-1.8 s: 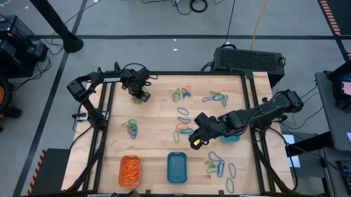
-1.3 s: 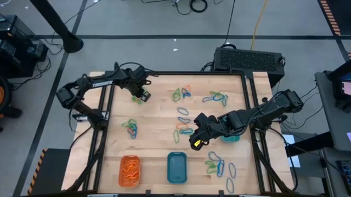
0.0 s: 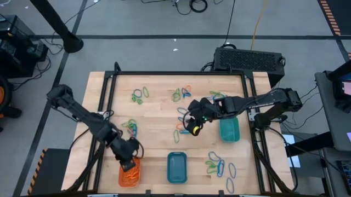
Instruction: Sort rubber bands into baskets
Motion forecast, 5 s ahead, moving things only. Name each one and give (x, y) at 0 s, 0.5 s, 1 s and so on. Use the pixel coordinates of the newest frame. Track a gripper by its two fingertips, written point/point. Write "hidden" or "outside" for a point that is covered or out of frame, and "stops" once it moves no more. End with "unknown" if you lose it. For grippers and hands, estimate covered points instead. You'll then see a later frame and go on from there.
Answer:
robot's left gripper: (130, 166)/(130, 166) (130, 174)/(130, 174) (125, 175)/(126, 178) (129, 143)/(130, 147) (163, 127)/(163, 131) (178, 119)/(178, 123) (180, 122)/(180, 125) (182, 119)/(182, 123) (179, 123)/(179, 127) (179, 124)/(179, 128) (178, 127)/(178, 128)
robot's right gripper: (186, 121)/(190, 116) (185, 120)/(188, 115) (185, 121)/(188, 115) (186, 121)/(189, 116) (191, 128)/(194, 123) (194, 137)/(199, 132) stops

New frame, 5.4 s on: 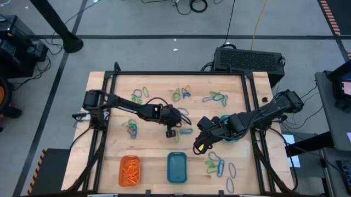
orange rubber band: (180, 126) hidden hidden (133, 166) hidden hidden (132, 171) stops
robot's left gripper: (178, 123)/(178, 124) (161, 133)/(161, 133) (134, 157)/(134, 157) (127, 165)/(127, 165) (128, 164)/(128, 165) (125, 162)/(126, 168) (133, 131)/(135, 137) (128, 126)/(129, 131) (132, 129)/(132, 134) stops
robot's right gripper: (196, 139)/(201, 133) (196, 138)/(199, 132) (186, 130)/(188, 123) (175, 132)/(176, 124) (175, 134)/(176, 127) (174, 136)/(175, 129) (174, 136)/(175, 129) (174, 136)/(176, 129) stops

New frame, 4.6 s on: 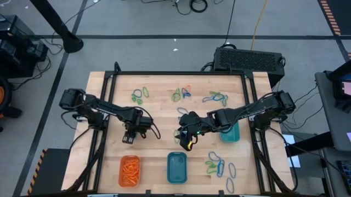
robot's left gripper: (133, 129)/(132, 135) (133, 128)/(132, 133) (134, 130)/(134, 130) (152, 138)/(152, 138) (137, 158)/(137, 158) (130, 169)/(130, 169) (133, 169)/(133, 169) (129, 167)/(129, 168) (129, 162)/(128, 166) (136, 151)/(134, 156) (162, 112)/(162, 116)
robot's right gripper: (176, 137)/(178, 130) (176, 137)/(178, 130) (176, 138)/(178, 132) (176, 139)/(179, 133) (177, 140)/(179, 133) (184, 139)/(185, 132) (194, 125)/(197, 119) stops

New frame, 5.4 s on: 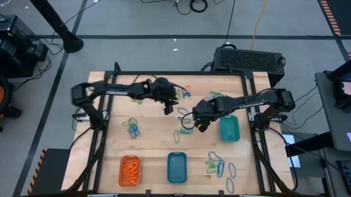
robot's left gripper: (177, 99)/(178, 103) (184, 87)/(187, 90) (184, 91)/(188, 92) (180, 90)/(184, 92) (181, 90)/(185, 91) (167, 81)/(170, 83) (153, 89)/(156, 91) (156, 94)/(159, 95) (157, 96)/(159, 98) (166, 100)/(168, 102) (176, 99)/(178, 100)
robot's right gripper: (204, 119)/(209, 115) (206, 98)/(209, 92) (205, 93)/(207, 87) (205, 94)/(207, 89) (203, 94)/(205, 88) (197, 84)/(200, 81) (188, 88)/(192, 86) (188, 92)/(192, 90) (189, 93)/(189, 93) (185, 85)/(185, 85) (182, 92)/(182, 92)

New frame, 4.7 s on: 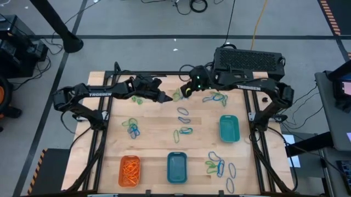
orange rubber band: hidden hidden hidden hidden hidden (171, 118) (148, 148) (135, 169) (131, 176) stops
robot's left gripper: (170, 99)/(172, 100) (177, 99)/(179, 100) (178, 102)/(180, 102) (178, 102)/(180, 102) (179, 102)/(179, 102) (173, 121)/(173, 121) (149, 143)/(149, 143) (134, 166)/(134, 166) (125, 168)/(126, 168) (124, 166)/(126, 170) (128, 163)/(130, 168)
robot's right gripper: (184, 86)/(184, 86) (181, 95)/(181, 95) (180, 97)/(180, 97) (180, 98)/(180, 98) (180, 99)/(180, 99) (180, 109)/(182, 107) (181, 133)/(184, 129) (191, 150)/(192, 144) (199, 163)/(200, 157) (206, 167)/(208, 162) (207, 168)/(209, 163)

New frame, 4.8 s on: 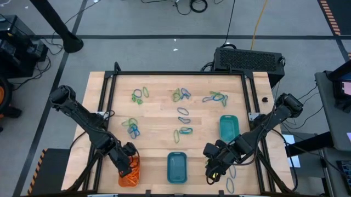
blue rubber band: (232, 170) hidden hidden hidden hidden hidden hidden hidden hidden hidden (191, 154)
robot's left gripper: (126, 165)/(128, 170) (142, 156)/(143, 161) (170, 142)/(170, 147) (173, 146)/(173, 152) (175, 144)/(175, 149) (178, 143)/(178, 148) (191, 150)/(192, 151) (193, 149)/(194, 150) (192, 149)/(194, 150) (193, 149)/(193, 150) (192, 152)/(192, 152)
robot's right gripper: (206, 167)/(208, 162) (218, 165)/(222, 160) (228, 166)/(232, 163) (230, 169)/(235, 166) (233, 170)/(237, 168) (231, 169)/(231, 169) (211, 163)/(211, 163) (199, 151)/(199, 151) (194, 148)/(194, 148) (194, 148)/(194, 148) (194, 151)/(196, 149)

